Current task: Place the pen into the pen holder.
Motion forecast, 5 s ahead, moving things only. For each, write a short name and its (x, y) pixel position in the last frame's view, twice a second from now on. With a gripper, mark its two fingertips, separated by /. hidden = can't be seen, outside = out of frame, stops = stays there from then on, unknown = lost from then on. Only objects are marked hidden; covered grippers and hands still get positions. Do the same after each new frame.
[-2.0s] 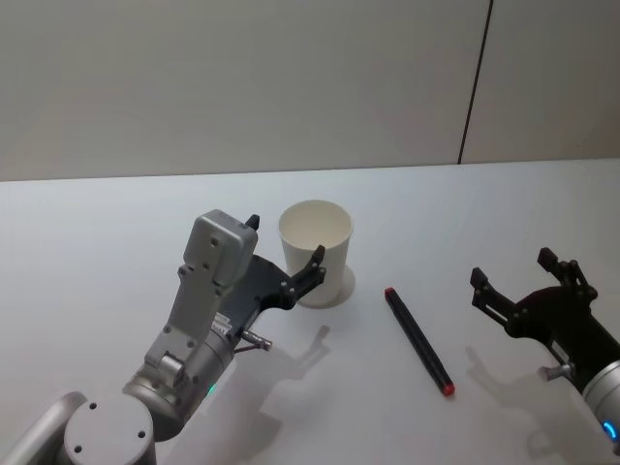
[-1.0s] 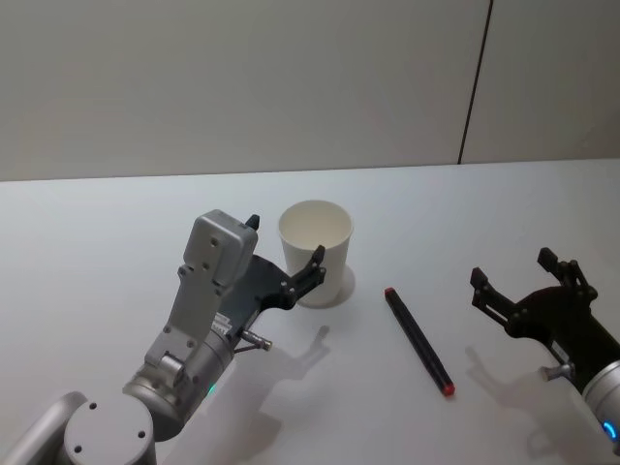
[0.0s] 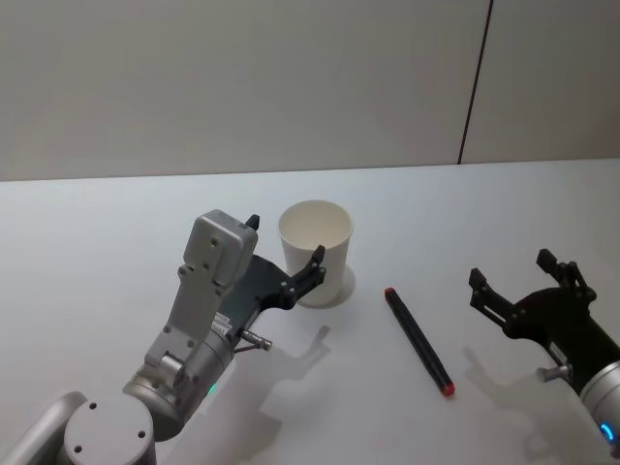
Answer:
black marker with red ends: (419, 342) (419, 342) (419, 342) (419, 342) (419, 342) (419, 342) (419, 342) (420, 342) (424, 341) (429, 325) (430, 298)
robot's right gripper: (474, 278)/(539, 257) (457, 283)/(524, 266) (431, 297)/(497, 285) (403, 316)/(466, 304) (396, 324)/(458, 311) (394, 329)/(455, 316) (393, 335)/(441, 322) (402, 341)/(428, 333) (411, 340)/(431, 333) (422, 320)/(434, 317) (426, 299)/(438, 295)

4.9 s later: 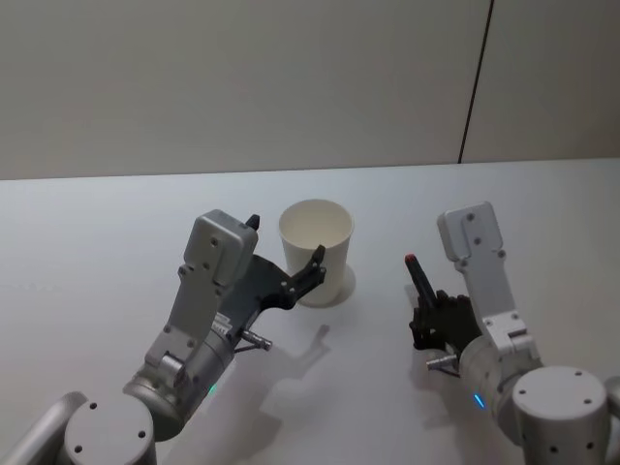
black marker with red ends: (430, 306) (429, 268) (422, 225) (399, 178) (365, 147) (334, 137) (330, 180) (326, 223) (323, 258) stops
robot's right gripper: (425, 304)/(437, 300) (427, 272)/(439, 267) (419, 230)/(432, 225) (399, 190)/(411, 183) (358, 150)/(370, 141) (327, 144)/(338, 134) (301, 157)/(312, 148) (283, 165)/(306, 145) (273, 175)/(321, 133) (283, 174)/(340, 129) (324, 161)/(389, 122)

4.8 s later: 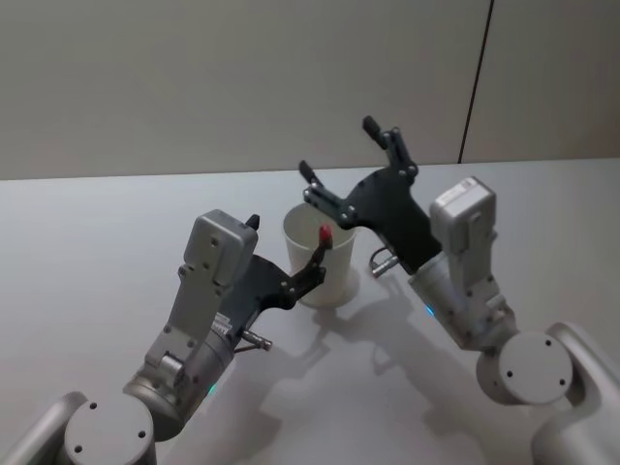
robot's left gripper: (255, 223)/(316, 254) (255, 223)/(316, 254) (255, 223)/(316, 254) (255, 223)/(316, 254) (255, 223)/(316, 254) (254, 224)/(316, 255) (234, 239)/(295, 265) (203, 272)/(266, 290) (179, 314)/(242, 324) (175, 337)/(237, 349) (171, 349)/(232, 365)
robot's right gripper: (304, 167)/(366, 124) (360, 159)/(430, 126) (413, 181)/(489, 158) (436, 204)/(514, 185) (447, 213)/(526, 196) (450, 216)/(530, 199) stops

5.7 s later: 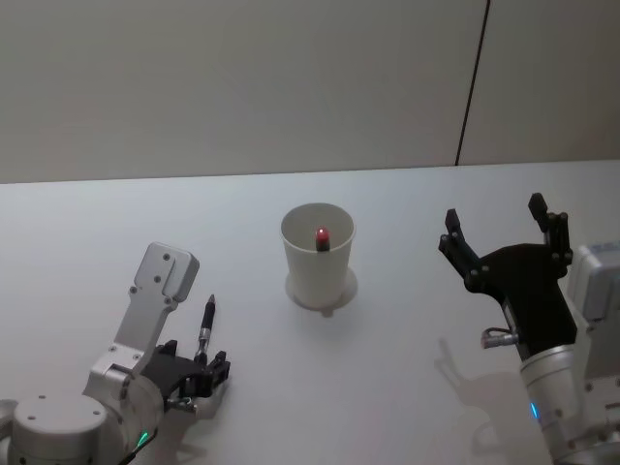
black and clear ballpoint pen: (202, 347) (202, 347) (201, 347) (201, 348) (202, 347) (198, 333) (188, 286) (177, 229) (190, 173) (228, 148) (266, 162)
robot's left gripper: (170, 353)/(215, 366) (167, 353)/(206, 364) (170, 354)/(203, 364) (179, 360)/(200, 368) (185, 364)/(197, 368) (183, 354)/(194, 357) (170, 305)/(183, 308) (161, 253)/(174, 256) (173, 207)/(187, 211) (207, 187)/(219, 193) (244, 191)/(255, 199)

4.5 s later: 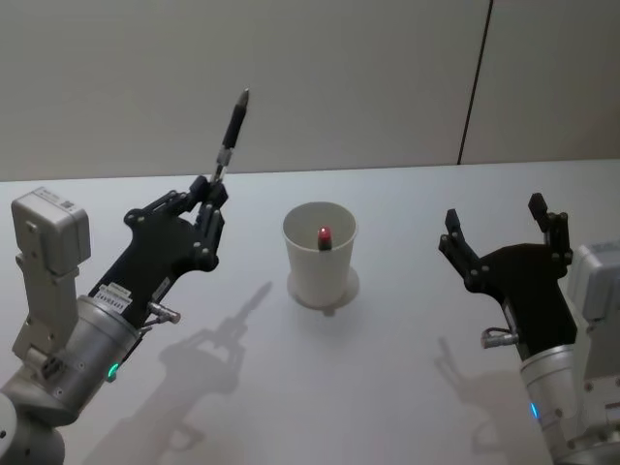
black and clear ballpoint pen: (228, 148) (266, 162) (304, 183) (327, 229) (334, 275) (333, 284) (331, 293) (330, 300) stops
robot's left gripper: (207, 187)/(219, 193) (244, 191)/(255, 199) (276, 212)/(284, 224) (298, 247)/(302, 261) (306, 280)/(306, 296) (305, 294)/(303, 309) (304, 298)/(302, 314) stops
robot's right gripper: (451, 217)/(531, 201) (451, 217)/(531, 201) (451, 217)/(531, 201) (451, 217)/(531, 201) (442, 219)/(521, 201) (414, 235)/(489, 211) (395, 257)/(468, 226) (377, 284)/(446, 245) (369, 307)/(433, 261) (355, 325)/(414, 271) (343, 334)/(397, 275)

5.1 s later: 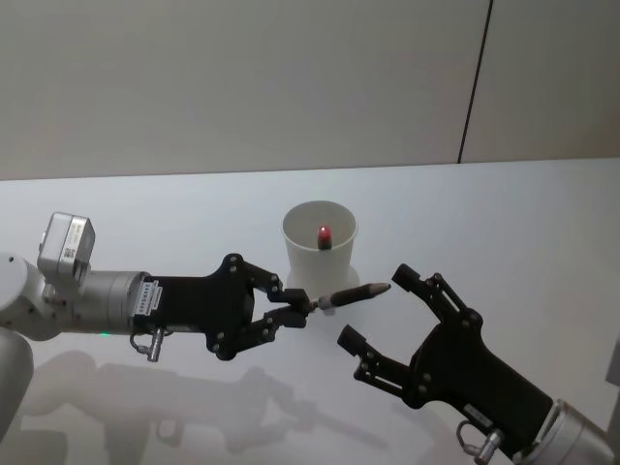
black and clear ballpoint pen: (330, 300) (330, 300) (330, 300) (330, 300) (330, 300) (331, 300) (335, 297) (336, 294) (335, 292) (346, 286) (380, 269)
robot's left gripper: (303, 300)/(301, 316) (303, 300)/(301, 316) (303, 300)/(301, 316) (303, 300)/(301, 316) (303, 300)/(301, 316) (303, 299)/(301, 315) (303, 299)/(301, 315) (309, 286)/(303, 332) (309, 268)/(299, 351) stops
robot's right gripper: (343, 334)/(396, 275) (344, 335)/(395, 275) (342, 330)/(394, 272) (335, 316)/(381, 267) (341, 298)/(364, 274) (353, 290)/(361, 282) (356, 286)/(364, 278) (357, 283)/(365, 275) (356, 281)/(364, 273) (364, 278)/(372, 269) (400, 260)/(409, 253)

